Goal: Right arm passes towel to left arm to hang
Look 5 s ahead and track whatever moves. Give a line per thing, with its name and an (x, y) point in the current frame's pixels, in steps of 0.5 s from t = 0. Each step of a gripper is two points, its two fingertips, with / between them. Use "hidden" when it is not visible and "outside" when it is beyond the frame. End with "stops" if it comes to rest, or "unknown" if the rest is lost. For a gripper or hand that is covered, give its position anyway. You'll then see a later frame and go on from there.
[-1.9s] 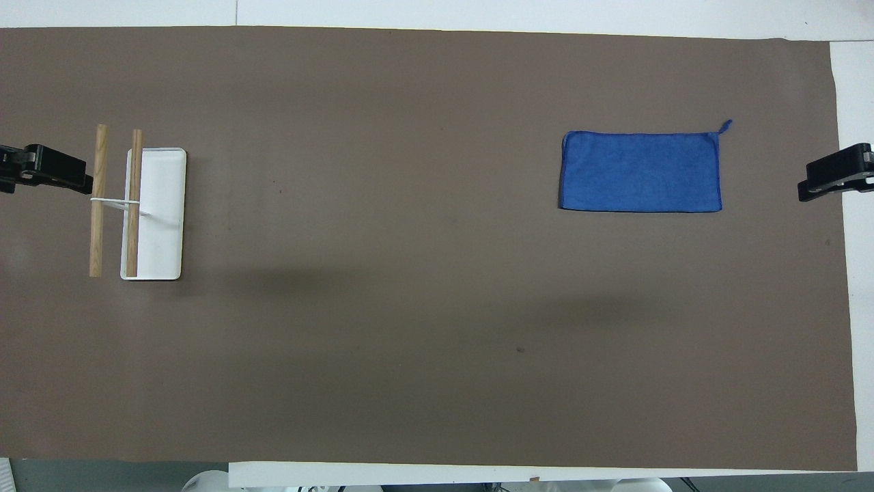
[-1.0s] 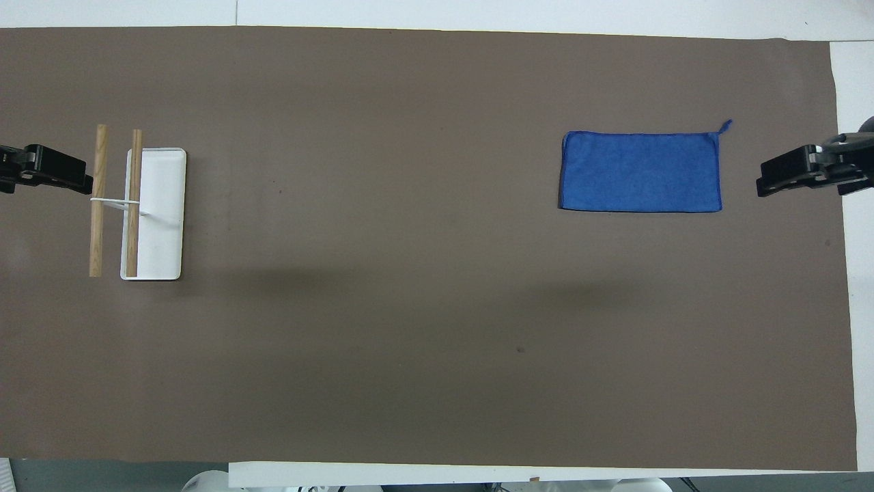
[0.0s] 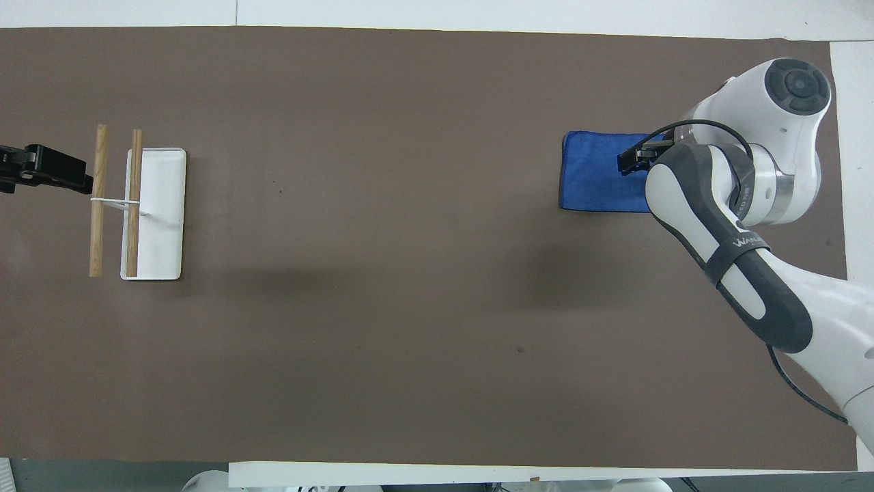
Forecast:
blue towel: (642, 172) (642, 172) (642, 172) (639, 173) (621, 174) (571, 173) (501, 185) (431, 197) (361, 209) (317, 214) (311, 210)
robot's left gripper: (75, 182)/outside (75, 182)/outside (75, 182)/outside (75, 182)/outside (75, 182)/outside (85, 196)/(9, 197) (134, 197)/(61, 219) (134, 197)/(61, 219) (149, 191)/(80, 220) stops
robot's right gripper: (671, 169)/(623, 170) (661, 187)/(615, 187) (662, 190)/(616, 193) (659, 194)/(618, 197) (639, 194)/(633, 195) (582, 177)/(579, 177) (451, 205)/(448, 202) (372, 210)/(369, 207) (340, 201)/(337, 197) (330, 200)/(328, 196) (328, 198)/(326, 194)

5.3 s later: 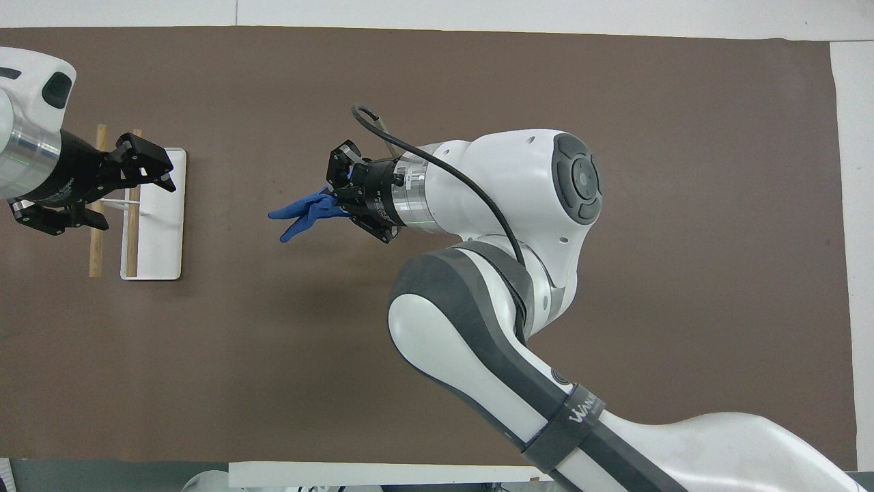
blue towel: (311, 210) (311, 210) (311, 210) (311, 210) (311, 210) (312, 211) (314, 213) (325, 221) (279, 224) (203, 222) (168, 179)
robot's left gripper: (160, 183)/(95, 219) (144, 201)/(79, 241) (214, 185)/(178, 239) (258, 197)/(242, 254) (266, 193)/(256, 231) (276, 197)/(268, 226) (273, 210)/(273, 211) (272, 207)/(272, 208) (247, 204)/(247, 205) (140, 184)/(139, 185) (62, 136)/(61, 137)
robot's right gripper: (328, 198)/(326, 194) (328, 198)/(326, 194) (328, 198)/(326, 194) (328, 198)/(326, 194) (328, 198)/(326, 194) (329, 199)/(326, 196) (329, 200)/(326, 197) (332, 207)/(323, 192) (452, 180)/(410, 140) (699, 147)/(635, 143) outside/(800, 172)

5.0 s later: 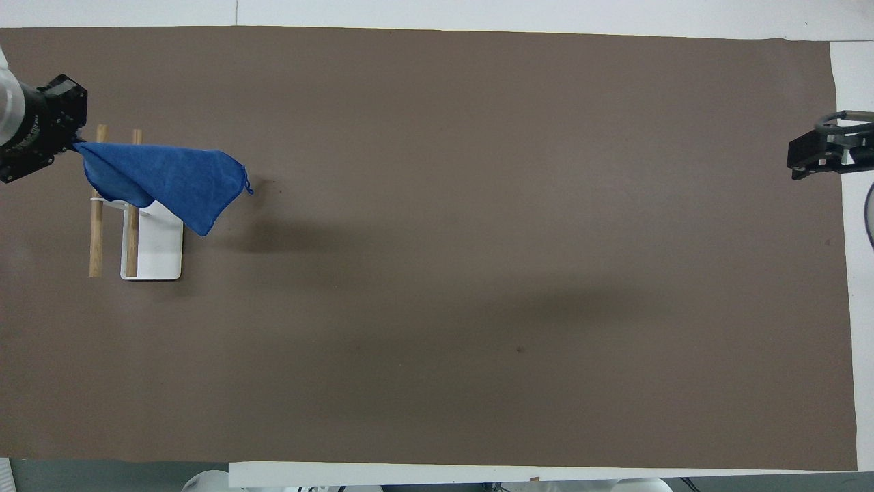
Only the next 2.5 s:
blue towel: (172, 180) (91, 148) (112, 164) (118, 170) (123, 174) (135, 171)
robot's left gripper: (67, 140)/(66, 141) outside outside outside outside (6, 186)/outside
robot's right gripper: outside/(796, 170) outside/(791, 187) outside/(803, 204) outside/(805, 217) outside/(800, 216) (869, 223)/(790, 216)

